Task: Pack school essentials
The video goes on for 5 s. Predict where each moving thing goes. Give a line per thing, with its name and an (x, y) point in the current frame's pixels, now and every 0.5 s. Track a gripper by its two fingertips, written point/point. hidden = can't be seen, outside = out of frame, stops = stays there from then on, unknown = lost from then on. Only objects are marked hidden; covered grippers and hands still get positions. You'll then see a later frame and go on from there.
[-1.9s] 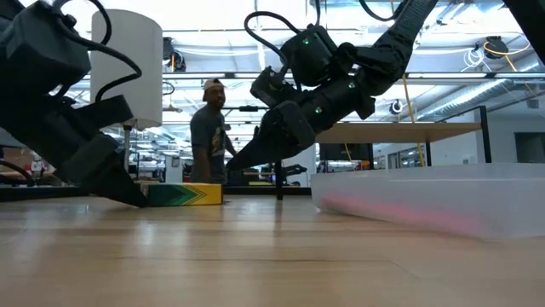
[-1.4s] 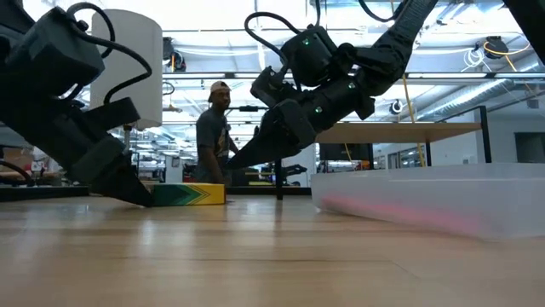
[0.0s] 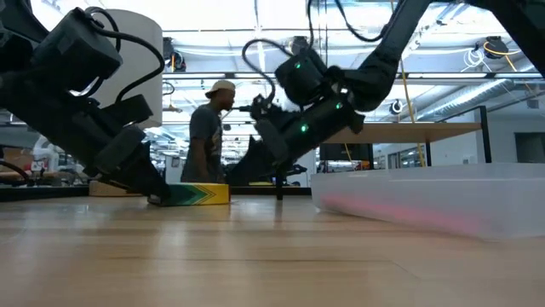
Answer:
yellow and green crayon box: (189, 194) (187, 194) (185, 194) (185, 192) (188, 186) (204, 135) (214, 87) (210, 82) (210, 84) stops
robot's left gripper: (156, 192)/(172, 194) (158, 190)/(173, 194) (161, 199)/(176, 206) (161, 199)/(175, 206) (168, 189)/(179, 194) (186, 148)/(193, 140) (201, 107)/(200, 84) (201, 107)/(193, 78) stops
robot's right gripper: (229, 178)/(237, 179) (223, 190)/(230, 191) (217, 196)/(224, 199) (224, 191)/(230, 192) (243, 152)/(244, 152) (276, 136)/(265, 116) (265, 90)/(253, 47) (243, 94)/(231, 50) (229, 84)/(222, 54) (229, 81)/(225, 67) (229, 82)/(225, 70)

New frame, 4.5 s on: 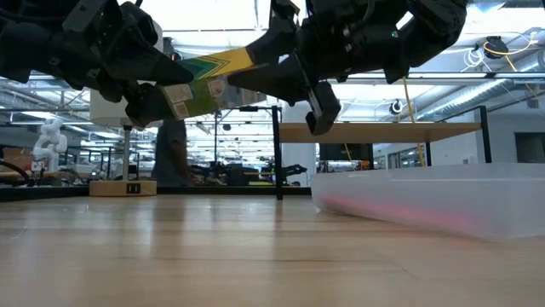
yellow and green crayon box: (210, 84) (212, 87) (220, 97) (271, 103) (349, 103) (408, 110) (398, 138) (402, 140) (419, 148) (417, 162) (413, 181)
robot's left gripper: (200, 108)/(193, 79) (201, 108)/(194, 79) (204, 93)/(196, 60) (186, 89)/(180, 60) (178, 101)/(172, 68) (172, 98)/(167, 57) (173, 99)/(170, 59) (173, 99)/(170, 59) (173, 98)/(170, 57) (173, 98)/(167, 56) (164, 96)/(150, 49)
robot's right gripper: (229, 81)/(225, 67) (229, 82)/(225, 70) (231, 89)/(227, 78) (263, 75)/(262, 70) (356, 29)/(351, 29) (410, 93)/(401, 87) (394, 123)/(387, 117) (401, 127)/(391, 120) (412, 131)/(390, 122) (419, 127)/(392, 125) (459, 110)/(406, 136)

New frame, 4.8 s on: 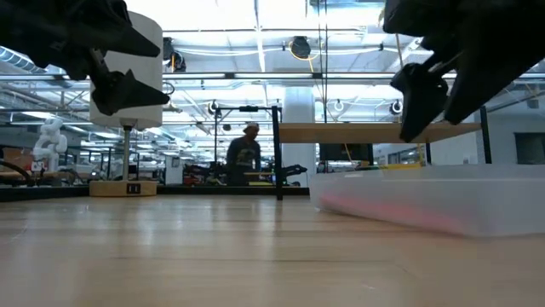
teal sticky note pad: hidden hidden hidden hidden hidden (3, 209) (4, 207) (4, 206) (5, 207) (8, 206) (25, 206)
robot's left gripper: (170, 97)/(160, 53) (133, 127)/(112, 87) (53, 157)/(39, 139) outside outside outside (33, 166)/(29, 165) outside outside outside outside
robot's right gripper: (438, 125)/(401, 137) (390, 92)/(359, 109) (340, 90)/(327, 96) (340, 91)/(327, 96) (341, 105)/(327, 107) (317, 64)/(307, 75) (266, 18)/(271, 39) (100, 99)/(118, 96) (92, 125)/(107, 111) (92, 132)/(107, 115) (91, 162)/(99, 139)

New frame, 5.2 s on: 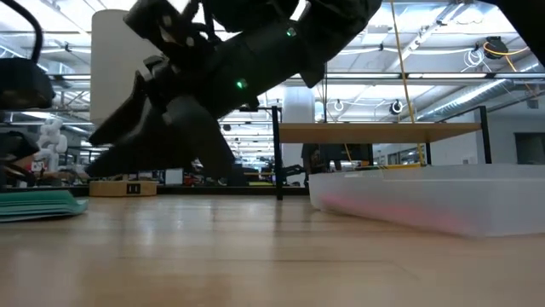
teal sticky note pad: (35, 206) (79, 206) (97, 206) (102, 205) (102, 202) (109, 196) (146, 174) (236, 90) (321, 29) (386, 58) (421, 71)
robot's left gripper: outside (51, 223)/(48, 224) (69, 226)/(66, 226) (73, 225)/(70, 225) (73, 224)/(71, 224) (73, 216)/(70, 216) (108, 132)/(105, 130) (118, 113)/(116, 111) (127, 105)/(124, 103) (144, 85)/(142, 82) (152, 84)/(150, 82)
robot's right gripper: (100, 180)/(101, 150) (143, 215)/(127, 179) (157, 223)/(136, 189) (148, 231)/(128, 197) (144, 226)/(134, 203) (135, 212)/(134, 211) (158, 166)/(158, 165) (227, 34)/(227, 34) (332, 0)/(331, 0) (406, 46)/(404, 45) (443, 22)/(441, 23)

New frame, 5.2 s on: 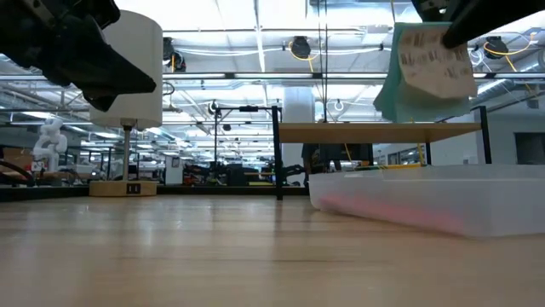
teal sticky note pad: (427, 72) (394, 104) (394, 129) (411, 145) (418, 155) (419, 155) (419, 155) (431, 160) (454, 169) (474, 180) (478, 194)
robot's right gripper: (443, 39)/(441, 40) (416, 77)/(414, 76) (411, 114)/(409, 113) (448, 126)/(435, 123) (506, 125)/(453, 127) (381, 78)/(369, 86) (374, 129)/(374, 130) (394, 147)/(394, 147) (412, 149)/(411, 149) (447, 115)/(446, 115) (415, 170)/(415, 170)

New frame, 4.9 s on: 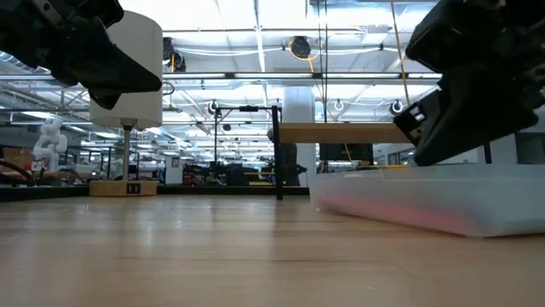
robot's left gripper: (162, 85)/(160, 82) (161, 85)/(160, 82) (161, 87)/(159, 84) (179, 45)/(178, 44) (171, 17)/(171, 16) (165, 37)/(164, 35) (154, 52)/(153, 50) (141, 75)/(141, 75) stops
robot's right gripper: (417, 162)/(417, 162) (399, 177)/(399, 177) (403, 120)/(403, 120) (377, 38)/(377, 38) (400, 43)/(400, 43) (408, 54)/(408, 54) (411, 53)/(411, 53) (430, 66)/(430, 66) (438, 61)/(438, 61) (447, 56)/(447, 56) (449, 59)/(449, 59)

